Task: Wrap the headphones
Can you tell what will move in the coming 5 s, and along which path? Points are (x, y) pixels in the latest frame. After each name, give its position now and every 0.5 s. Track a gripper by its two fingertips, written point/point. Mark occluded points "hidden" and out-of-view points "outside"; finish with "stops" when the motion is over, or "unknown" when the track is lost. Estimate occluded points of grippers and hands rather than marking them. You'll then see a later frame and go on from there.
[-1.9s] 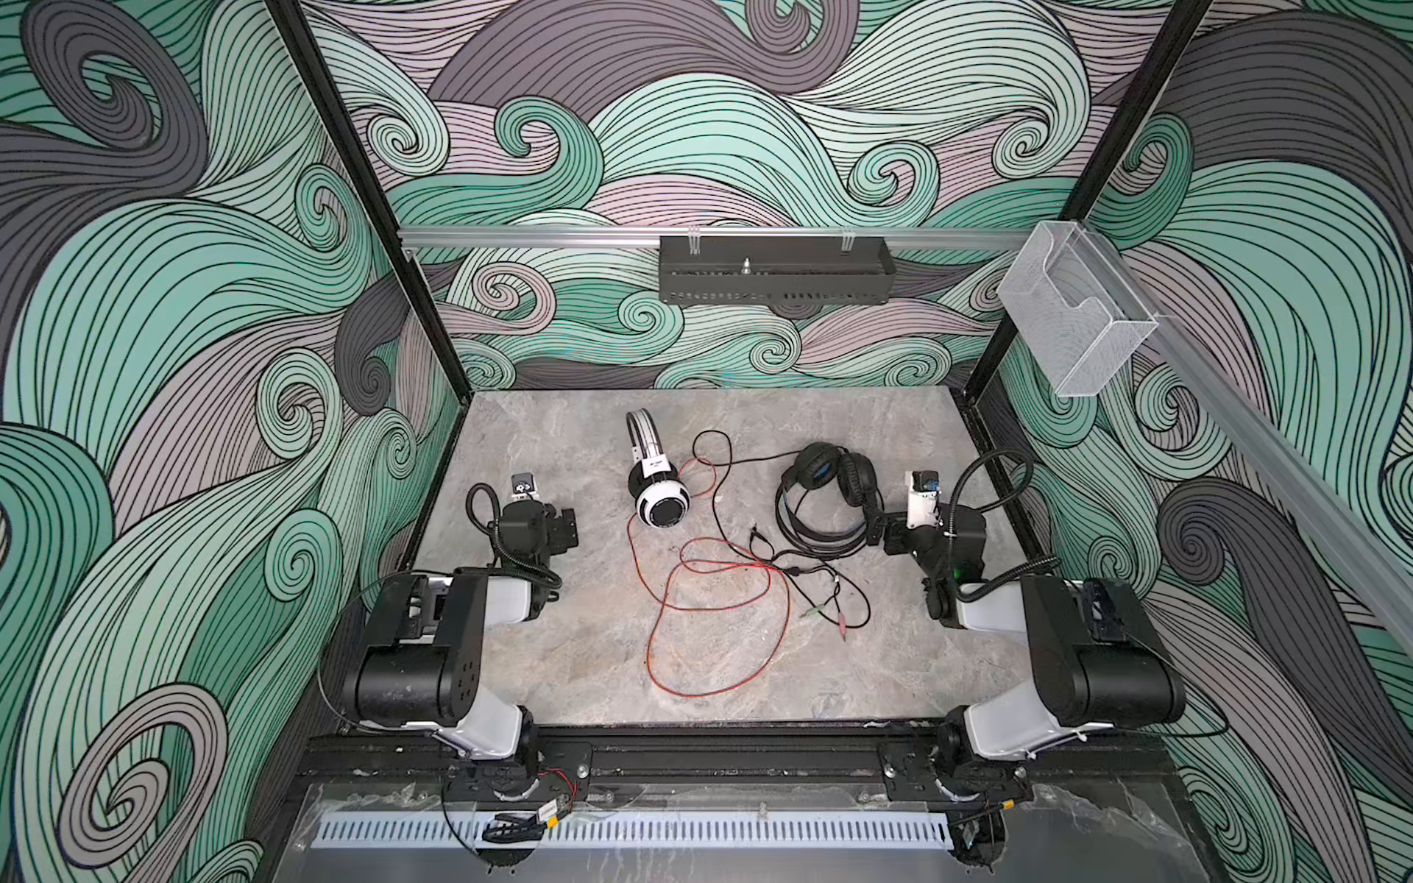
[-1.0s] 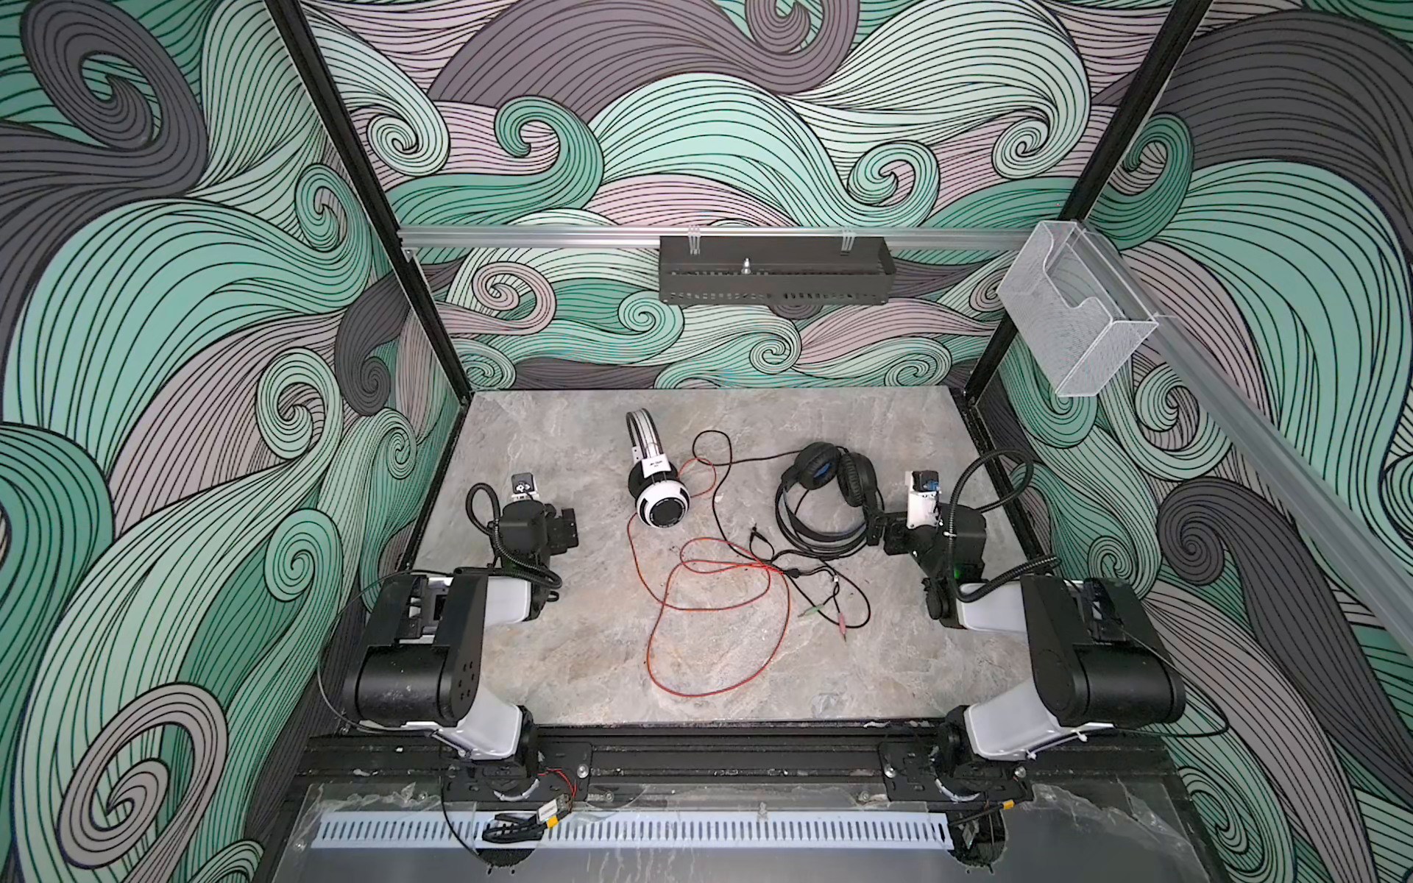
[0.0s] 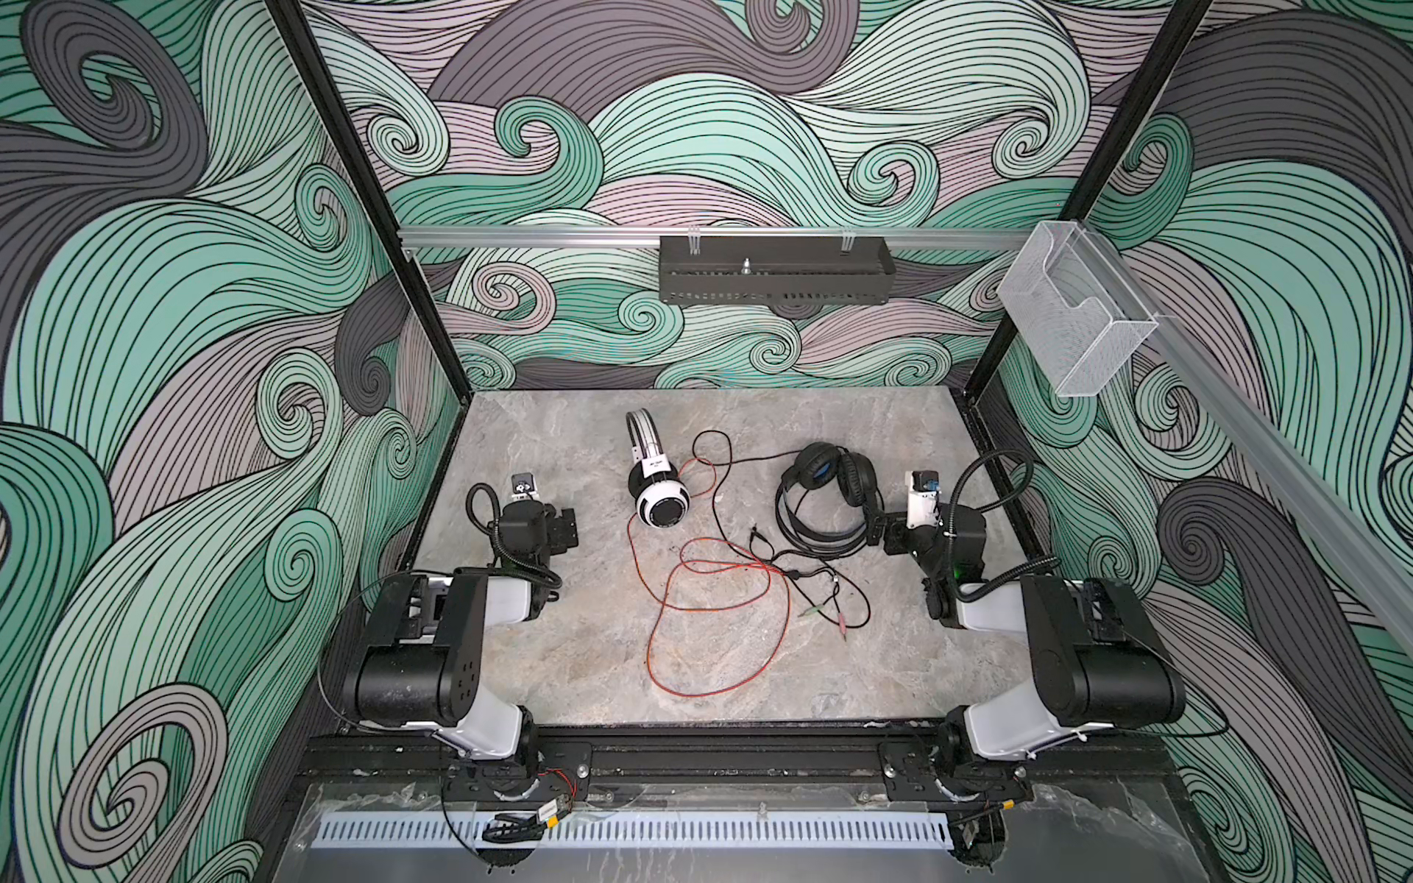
robot's left gripper: (510, 520)/(562, 512) (510, 520)/(562, 512) (510, 520)/(562, 512) (510, 520)/(562, 512) (510, 520)/(562, 512) (510, 520)/(562, 512) (510, 520)/(562, 512) (510, 520)/(562, 512) (510, 520)/(562, 512) (501, 504)/(554, 495) (523, 484)/(576, 464)
robot's right gripper: (865, 506)/(914, 500) (865, 506)/(914, 500) (865, 506)/(914, 500) (865, 506)/(914, 500) (865, 506)/(914, 500) (865, 506)/(914, 500) (865, 506)/(914, 500) (865, 506)/(914, 500) (865, 506)/(914, 500) (863, 491)/(916, 485) (838, 444)/(895, 441)

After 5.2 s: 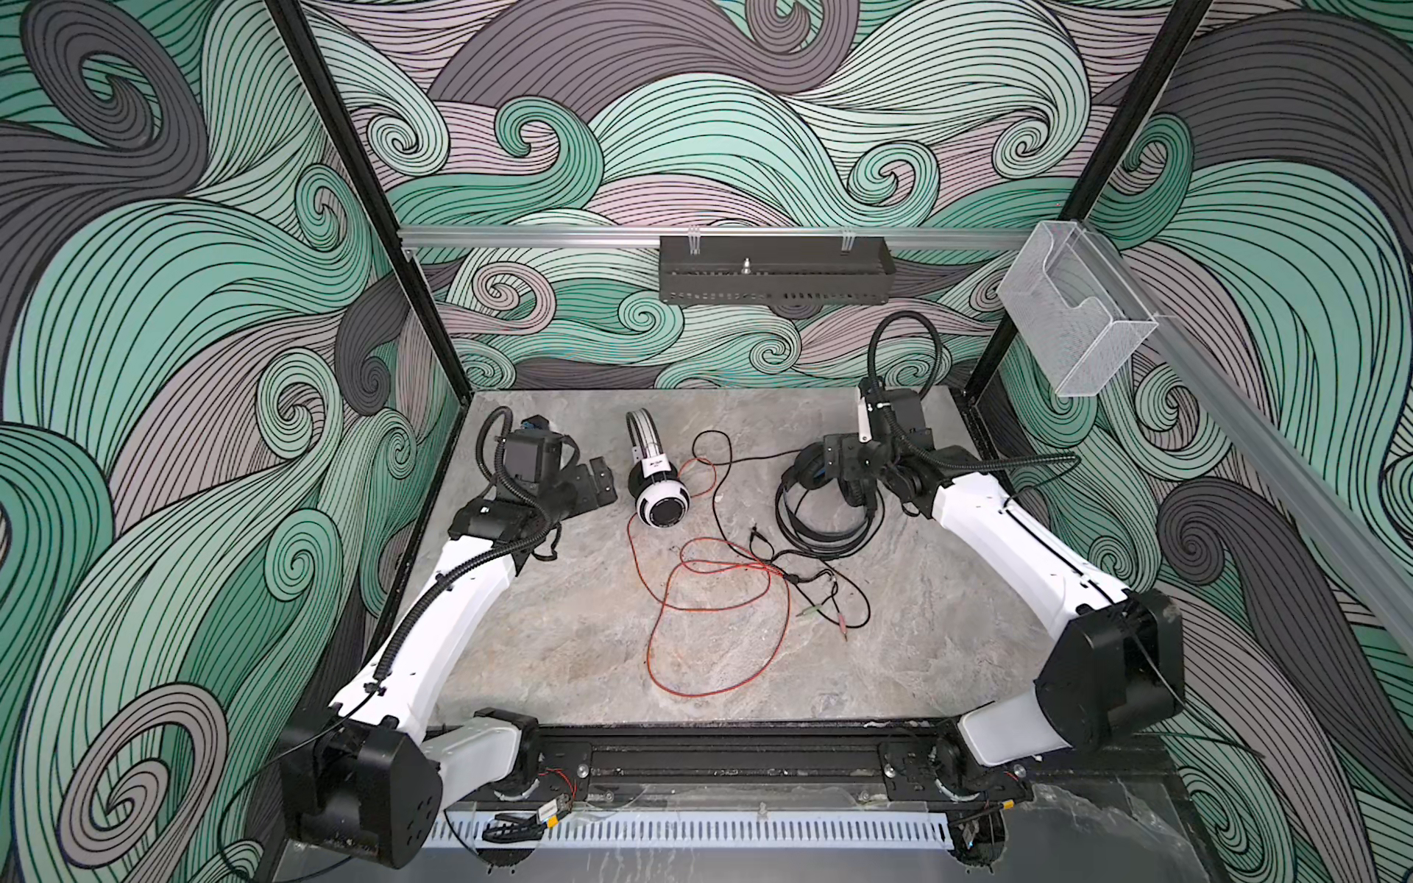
white headphones: (656, 477) (656, 476) (657, 475) (663, 485) (671, 519) (671, 519) (673, 519) (685, 517) (699, 504) (689, 527) (680, 547)
robot's left gripper: (556, 494)/(608, 475) (585, 451)/(637, 432) (600, 430)/(649, 417) (571, 450)/(619, 435) (564, 523)/(615, 509) (586, 481)/(634, 465) (618, 480)/(649, 473) (642, 485)/(659, 481) (648, 495)/(650, 495) (628, 526)/(629, 526) (618, 550)/(629, 547)
robot's right gripper: (830, 448)/(886, 443) (822, 474)/(877, 464) (809, 494)/(861, 481) (806, 487)/(858, 473) (800, 482)/(852, 466) (796, 486)/(849, 467) (793, 488)/(845, 469) (788, 488)/(839, 470) stops

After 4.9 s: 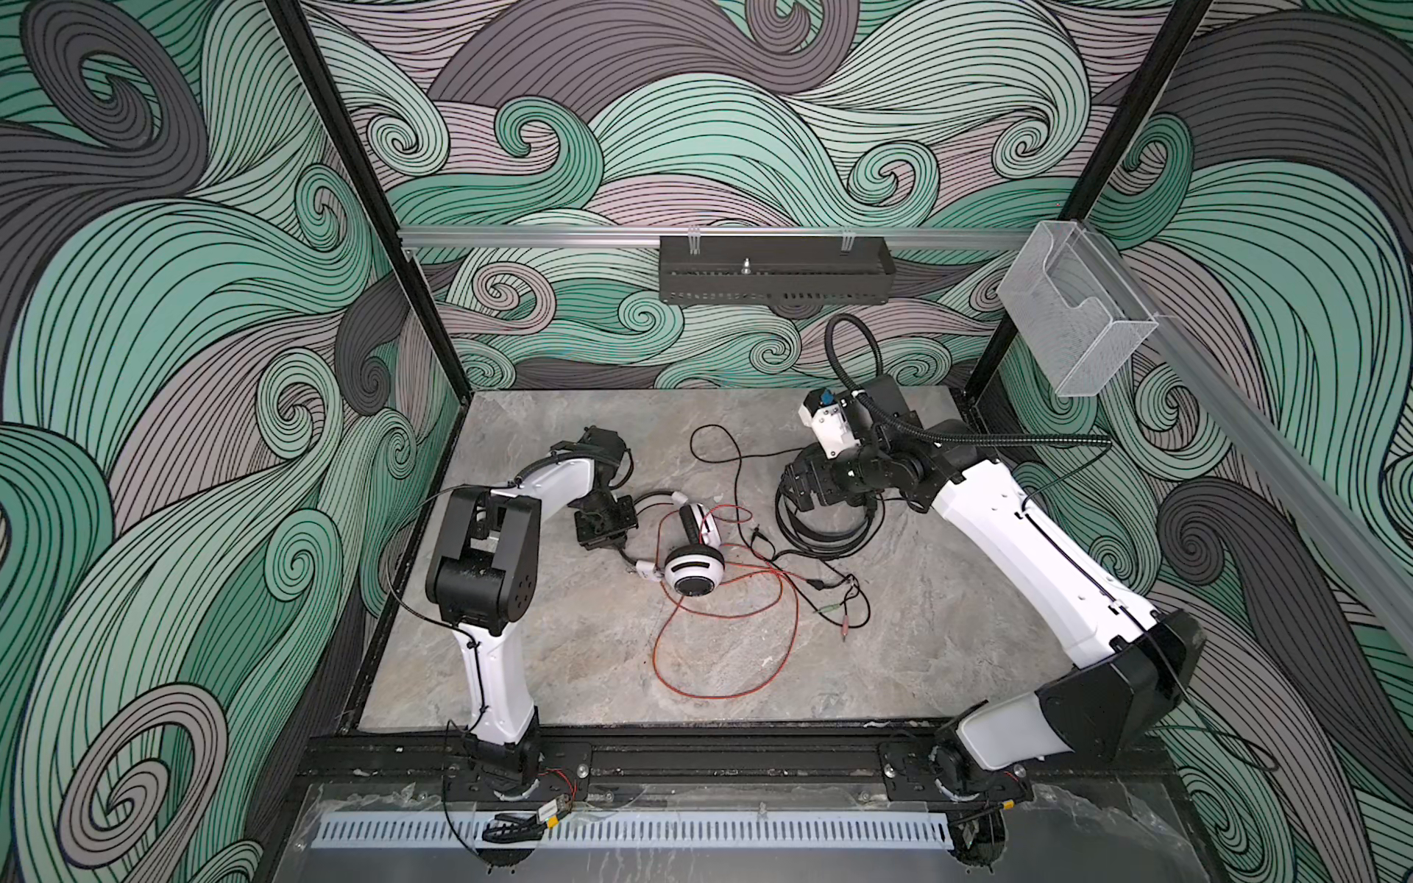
white headphones: (680, 547) (680, 547) (684, 534) (670, 523) (676, 481) (687, 459) (687, 428) (701, 398) (726, 380) (731, 358) (738, 345)
red cable: (731, 607) (731, 607) (733, 603) (729, 602) (729, 598) (728, 598) (714, 589) (720, 582) (722, 576) stops
robot's left gripper: (622, 549)/(625, 548) (614, 551)/(635, 544) (622, 546)/(624, 545) (601, 518)/(603, 518) (602, 448)/(604, 448) (619, 418)/(621, 419) (611, 385)/(613, 385) (621, 357)/(624, 357) (641, 348)/(644, 348) (644, 343)/(646, 343) (656, 334)/(658, 334)
robot's right gripper: (783, 489)/(833, 471) (782, 489)/(833, 471) (782, 489)/(833, 470) (781, 487)/(828, 463) (781, 517)/(815, 480) (748, 537)/(769, 490) (728, 555)/(744, 516) (706, 528)/(717, 494) (724, 502)/(731, 466) (745, 522)/(754, 477) (721, 500)/(728, 470)

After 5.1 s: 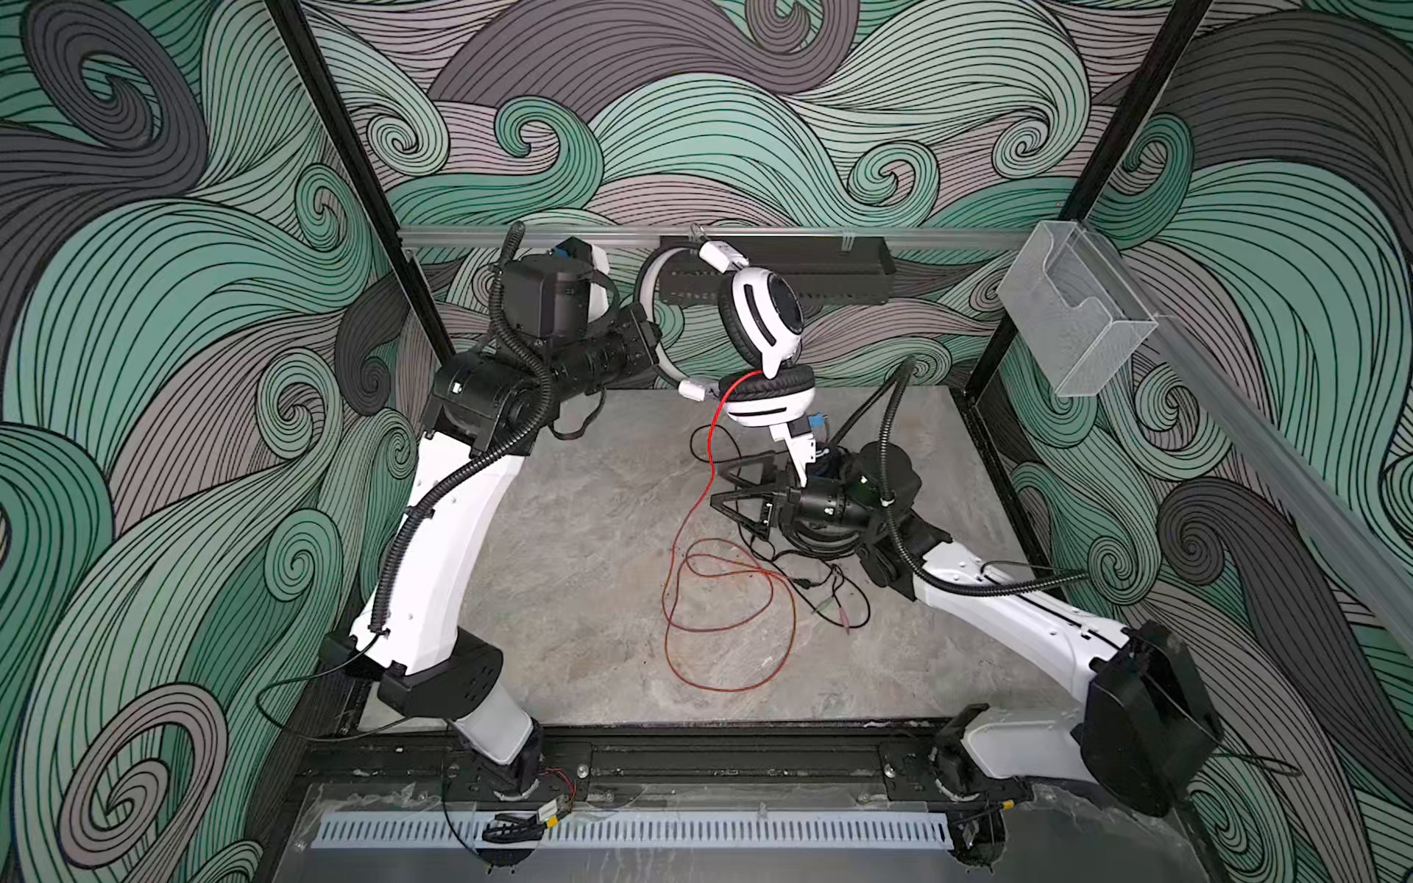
white headphones: (740, 344) (741, 345) (718, 344) (675, 362) (646, 419) (648, 448) (688, 498) (717, 554) (730, 563) (744, 554) (750, 532)
red cable: (729, 570) (728, 570) (730, 569) (747, 569) (777, 573) (789, 570) (780, 582) stops
robot's left gripper: (657, 334)/(659, 333) (664, 344)/(666, 344) (650, 346)/(652, 345) (585, 358)/(586, 357) (561, 407)/(563, 407) (563, 436)/(565, 436) (612, 459)/(614, 459) (659, 495)/(660, 496) (669, 505)/(670, 506) (681, 511)/(682, 511) (692, 499)/(693, 499)
robot's right gripper: (712, 500)/(718, 471) (679, 511)/(680, 483) (682, 499)/(682, 498) (756, 532)/(756, 531) (856, 495)/(858, 493) (864, 442)/(865, 440) (788, 471)/(789, 469) (757, 465)/(758, 462) (757, 465)/(759, 459) (765, 458)/(786, 427) (751, 448)/(787, 402)

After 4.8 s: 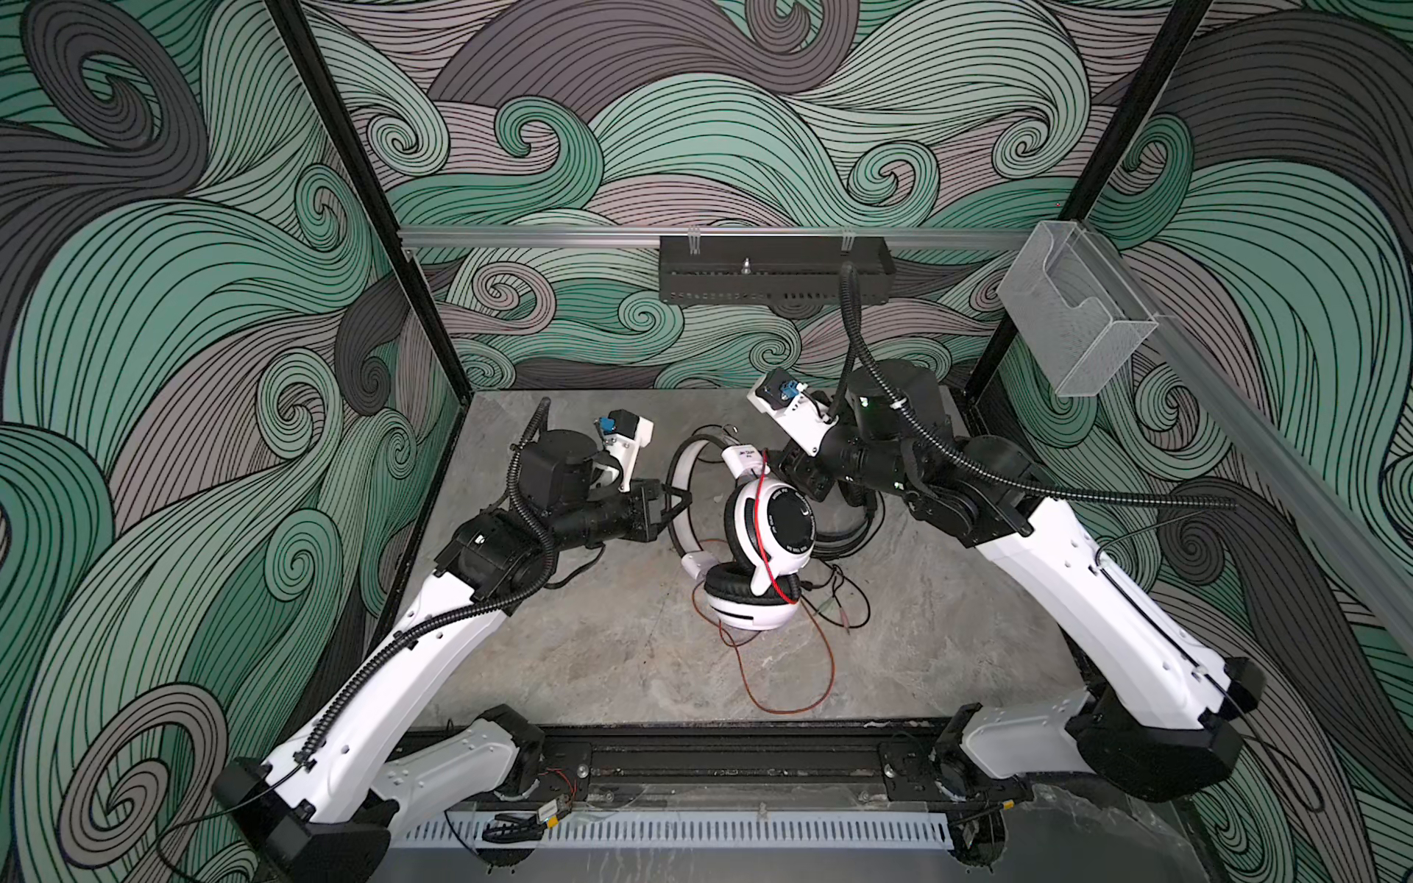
white headphones: (748, 539) (753, 523) (742, 455) (747, 415) (748, 385) (747, 364) (737, 339) (729, 331) (715, 413) (709, 470) (718, 495)
red cable: (779, 587) (779, 581) (768, 561) (767, 548) (766, 536) (764, 527) (762, 522) (759, 523) (761, 562) (762, 585) (763, 585)
robot's left gripper: (689, 500)/(691, 500) (692, 490)/(693, 490) (675, 431)/(676, 431) (684, 403)/(685, 402) (688, 390)/(689, 389) (689, 373)/(690, 372) (681, 361)/(682, 360) (658, 368)/(659, 366) (633, 387)/(635, 386) (629, 435)/(631, 435) (641, 468)/(643, 468)
robot's right gripper: (754, 454)/(780, 416) (768, 454)/(810, 407) (775, 488)/(814, 440) (752, 491)/(780, 448) (724, 485)/(746, 456) (712, 519)/(726, 501) (721, 529)/(722, 527) (741, 548)/(742, 547) (736, 518)/(737, 516) (764, 466)/(765, 464) (791, 454)/(796, 444)

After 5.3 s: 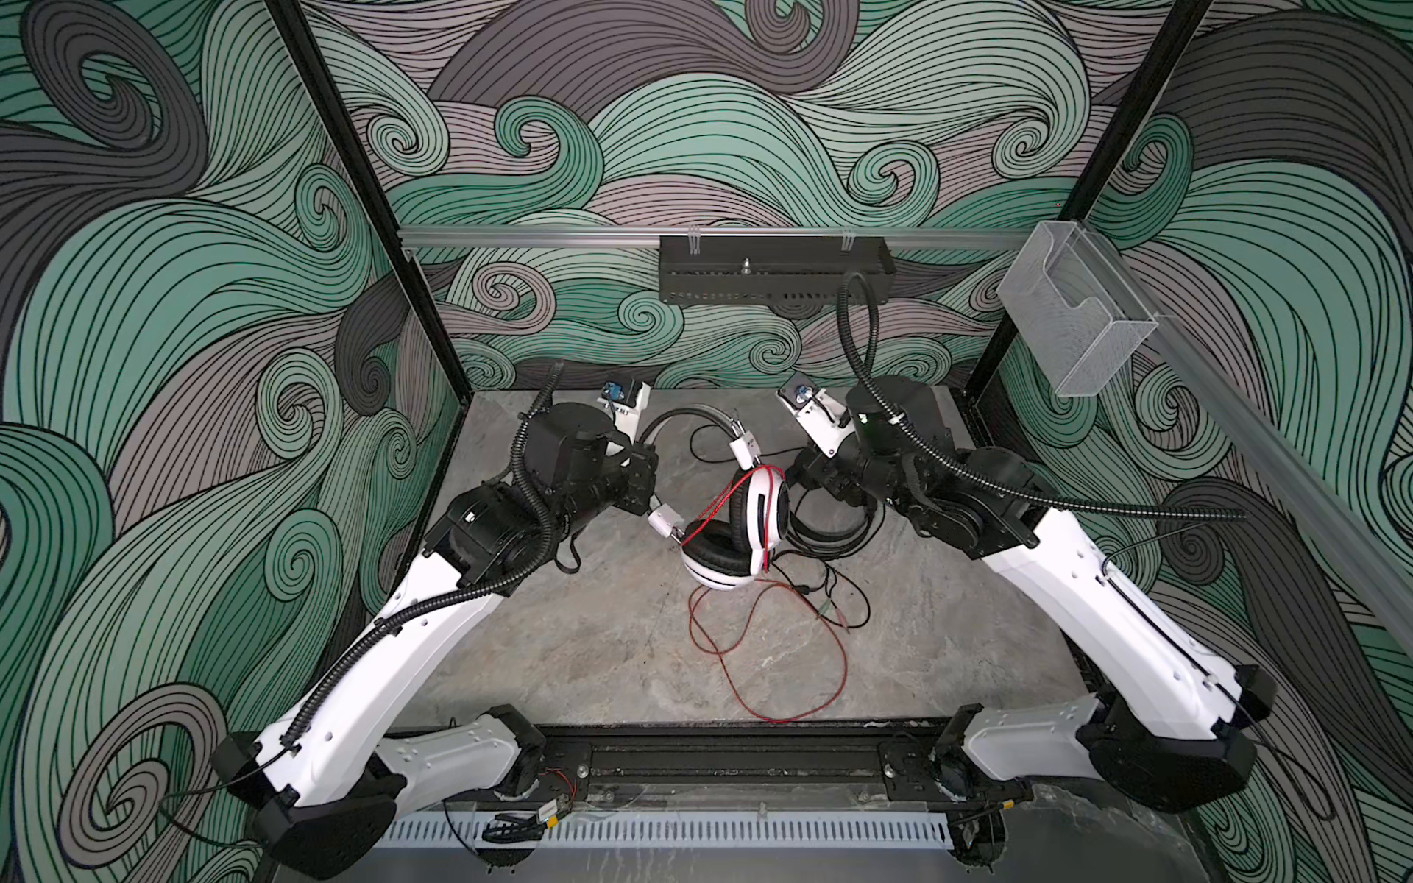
white headphones: (724, 510) (736, 463) (740, 422) (745, 401) (744, 376) (721, 345) (691, 325) (711, 369) (717, 442) (721, 504) (724, 541)
red cable: (764, 585) (763, 563) (759, 534) (758, 519) (756, 502) (752, 487) (751, 479) (762, 510) (765, 533) (768, 548) (771, 556)
robot's left gripper: (650, 451)/(653, 451) (647, 418)/(649, 418) (656, 419)/(657, 418) (667, 413)/(668, 412) (672, 391)/(674, 390) (648, 347)/(649, 346) (608, 354)/(609, 352) (623, 383)/(624, 382) (634, 440)/(636, 440) (645, 474)/(647, 475) (672, 482)/(674, 482)
robot's right gripper: (808, 432)/(816, 424) (816, 469)/(862, 433) (755, 502)/(784, 469) (720, 480)/(741, 457) (697, 486)/(704, 479) (706, 529)/(706, 529) (749, 552)/(750, 551) (723, 522)/(724, 520) (748, 471)/(749, 469) (781, 449)/(783, 446) (798, 462)/(807, 452)

